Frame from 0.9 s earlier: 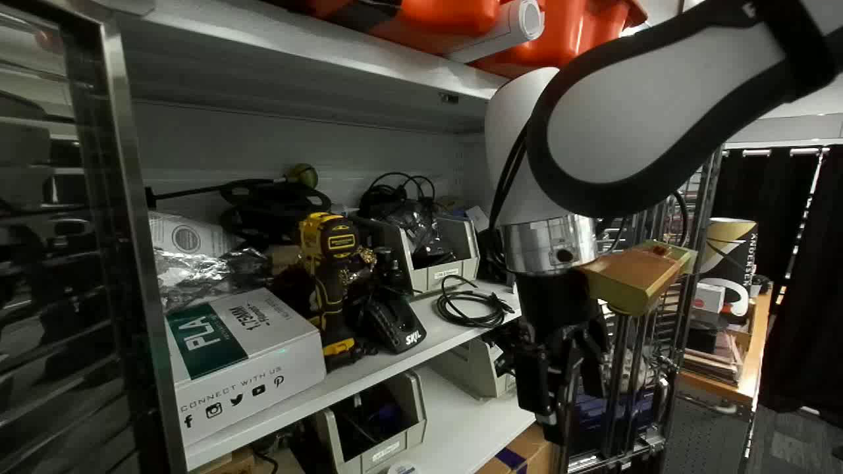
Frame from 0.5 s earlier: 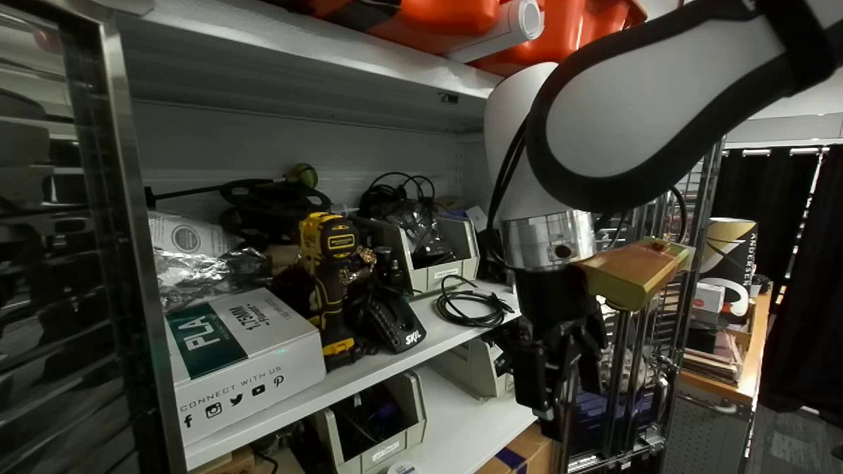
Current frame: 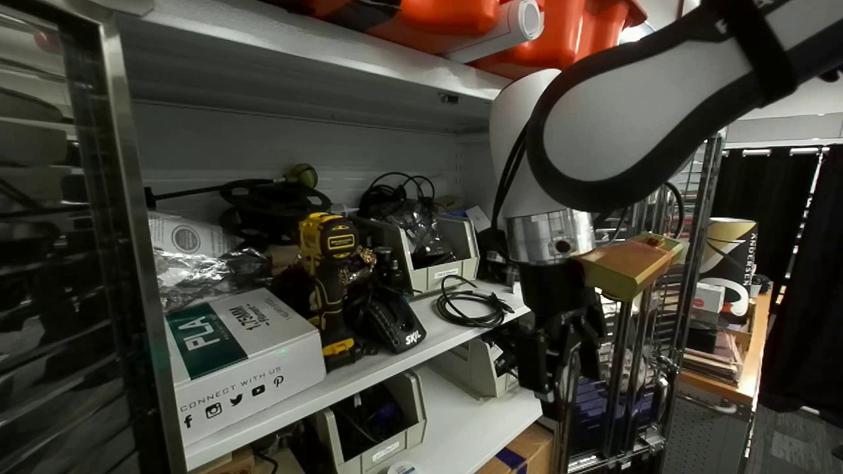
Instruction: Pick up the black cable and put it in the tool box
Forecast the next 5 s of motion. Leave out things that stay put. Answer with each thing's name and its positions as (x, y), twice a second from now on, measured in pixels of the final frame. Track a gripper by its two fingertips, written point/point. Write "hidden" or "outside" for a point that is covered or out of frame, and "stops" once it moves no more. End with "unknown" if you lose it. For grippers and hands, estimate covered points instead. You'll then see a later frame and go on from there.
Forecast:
coiled black cable: (472, 304) (472, 304) (472, 304) (472, 304) (472, 304) (472, 304) (469, 306) (467, 314) (468, 316) (475, 290) (476, 256)
gripper: (590, 378)/(555, 416) (558, 332)/(522, 352) (531, 310)/(493, 319) (548, 302)/(507, 305) (539, 304)/(500, 302) (520, 314)/(481, 312) (511, 316)/(491, 316) (501, 320)/(491, 320) (505, 315)/(495, 318) (515, 281)/(505, 283) (515, 246)/(505, 248)

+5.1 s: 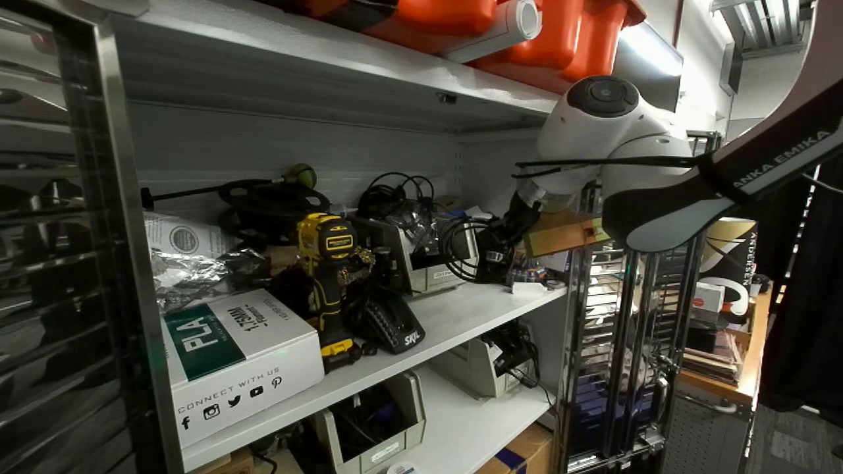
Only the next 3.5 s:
coiled black cable: (476, 252) (455, 232) (436, 226) (417, 222) (417, 230) (419, 237) stops
gripper: (513, 243)/(504, 245) (490, 226)/(480, 228) (457, 228)/(449, 229) (442, 224)/(434, 225) (456, 226)/(440, 229) (463, 228)/(428, 236) (479, 236)/(442, 247) (515, 240)/(474, 247)

